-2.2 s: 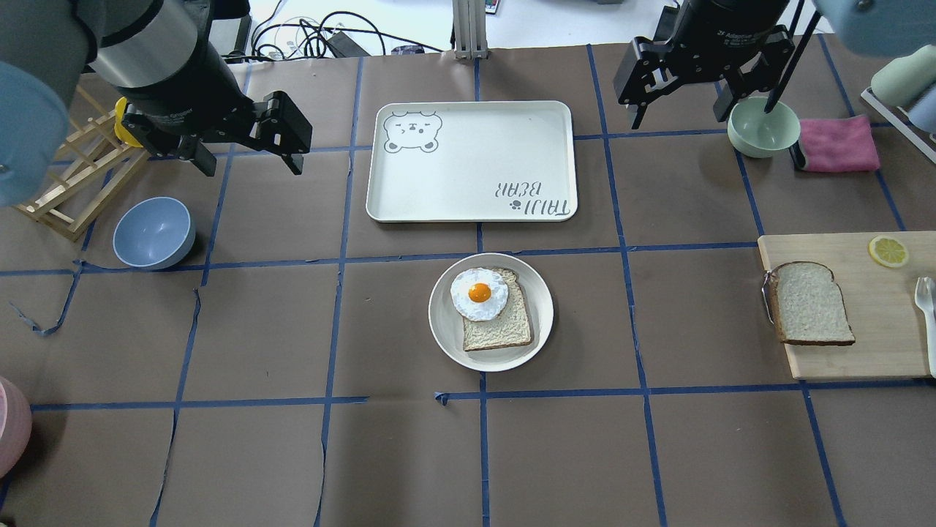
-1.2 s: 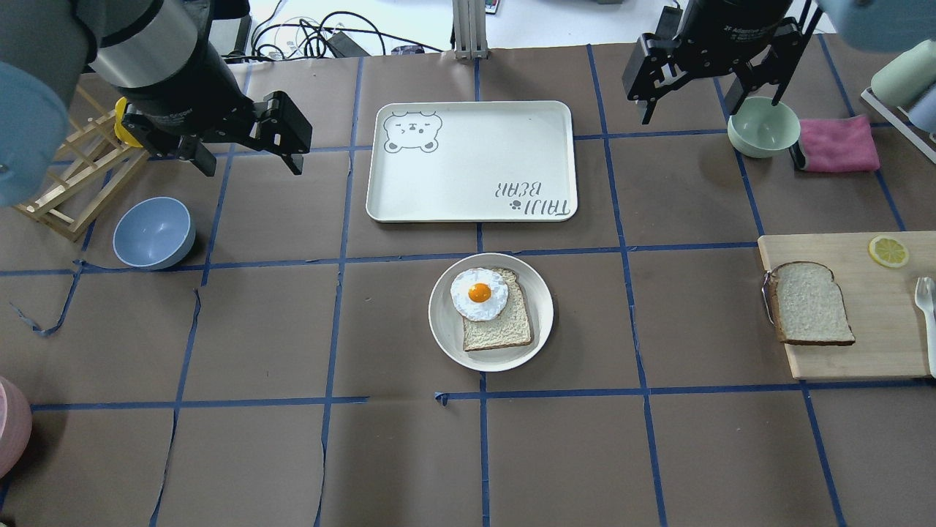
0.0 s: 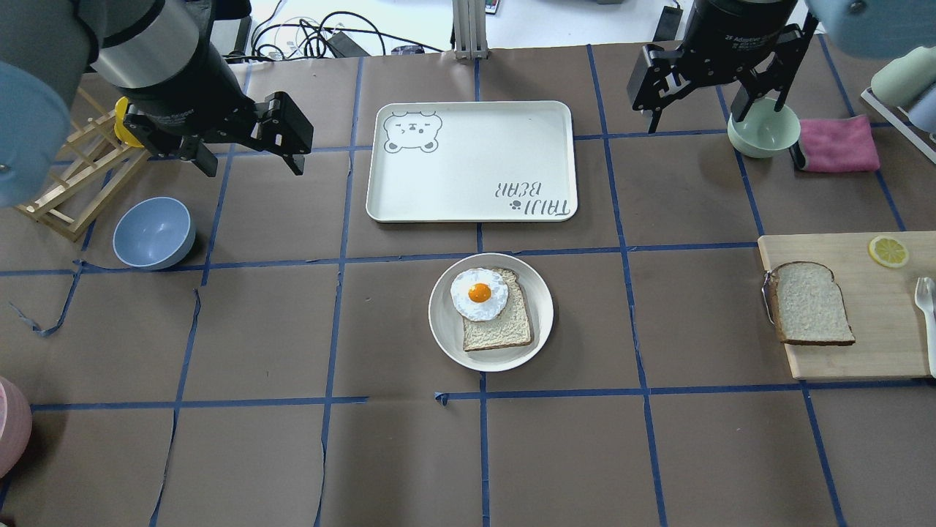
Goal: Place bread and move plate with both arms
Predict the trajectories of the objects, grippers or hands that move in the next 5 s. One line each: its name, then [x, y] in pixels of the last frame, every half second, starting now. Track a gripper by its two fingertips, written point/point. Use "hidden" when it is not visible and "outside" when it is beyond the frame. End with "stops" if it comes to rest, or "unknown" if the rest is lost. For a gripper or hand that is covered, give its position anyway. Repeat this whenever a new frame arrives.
robot's right gripper: [652, 126]/[732, 116] [654, 128]/[734, 117] [654, 128]/[734, 117] [652, 137]/[731, 128] [651, 140]/[730, 131] [651, 140]/[730, 131] [693, 202]/[768, 193] [757, 295]/[828, 293] [755, 330]/[821, 329] [755, 325]/[818, 321] [764, 327]/[815, 320]

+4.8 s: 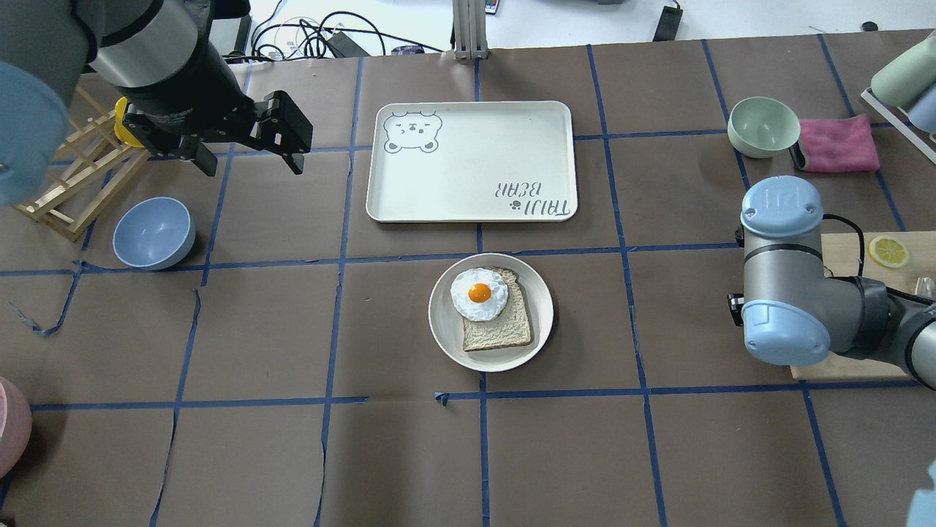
bread slice with dark crust: hidden hidden hidden hidden [693, 271] [603, 291] [513, 312] [511, 316] [509, 310] [507, 302] [506, 300]
robot's left gripper: [217, 169]/[297, 167] [217, 169]/[297, 167] [216, 169]/[296, 166] [216, 169]/[296, 166] [216, 169]/[296, 166] [216, 169]/[296, 166] [216, 169]/[296, 166] [215, 169]/[296, 166] [216, 169]/[296, 167] [217, 163]/[297, 162] [254, 217]/[326, 215]
robot's right gripper: [758, 325]/[814, 319] [779, 328]/[804, 324] [781, 327]/[788, 326] [760, 283]/[766, 282] [646, 238]/[650, 238] [514, 273]/[518, 274] [502, 294]/[506, 295] [495, 306]/[501, 307] [475, 288]/[515, 295] [507, 207]/[571, 213] [586, 130]/[660, 126]

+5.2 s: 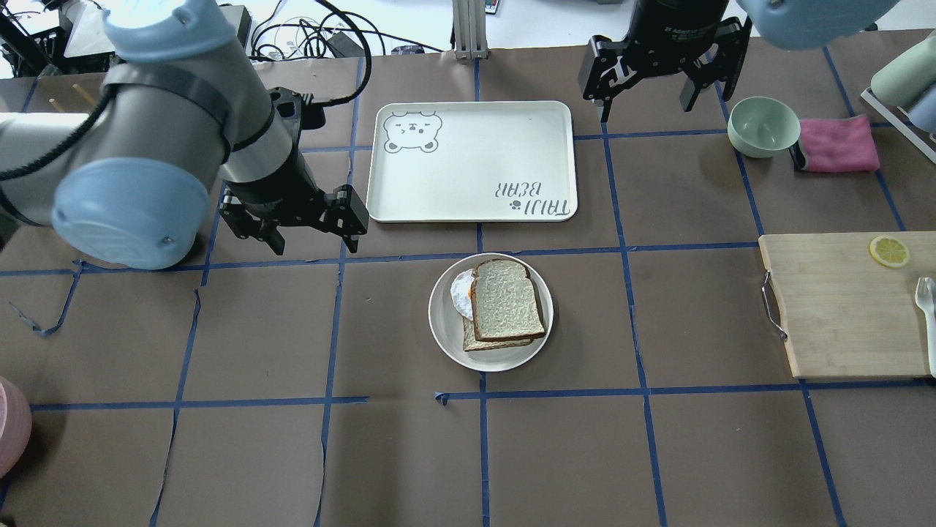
bread slice with dark crust: [506, 300] [506, 300] [506, 300] [500, 303] [499, 295] [502, 254] [490, 187] [485, 166] [482, 157] stops
round white plate: [490, 312] [490, 312] [490, 312] [486, 315] [485, 306] [486, 264] [475, 199] [471, 178] [470, 169] stops
pale bread slice: [496, 310] [496, 310] [496, 310] [491, 313] [489, 305] [490, 263] [479, 198] [476, 176] [474, 166] stops
fried egg: [478, 294] [478, 294] [478, 294] [475, 296] [474, 286] [475, 246] [463, 182] [460, 162] [459, 154] stops
robot's left gripper: [282, 246]/[349, 244] [354, 312]/[412, 299] [392, 340]/[442, 324] [408, 342]/[439, 332] [423, 332]/[428, 330] [431, 279]/[434, 278] [418, 217]/[420, 216] [423, 182]/[425, 180] [418, 182]/[421, 180] [395, 172]/[432, 150] [371, 172]/[425, 143]
robot's right gripper: [605, 116]/[681, 107] [641, 109]/[719, 94] [647, 131]/[725, 114] [651, 147]/[728, 131] [651, 148]/[729, 131] [650, 146]/[727, 131] [649, 129]/[728, 114] [648, 131]/[727, 117] stops

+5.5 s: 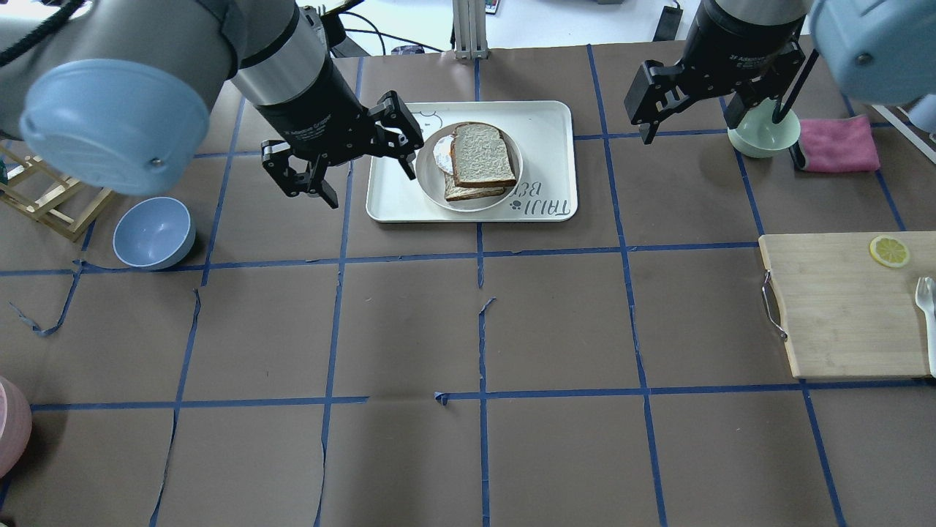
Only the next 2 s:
robot's left gripper: [341, 199]/[410, 173] [272, 212]/[352, 209] [214, 178]/[292, 179] [210, 151]/[287, 151] [213, 147]/[290, 148]

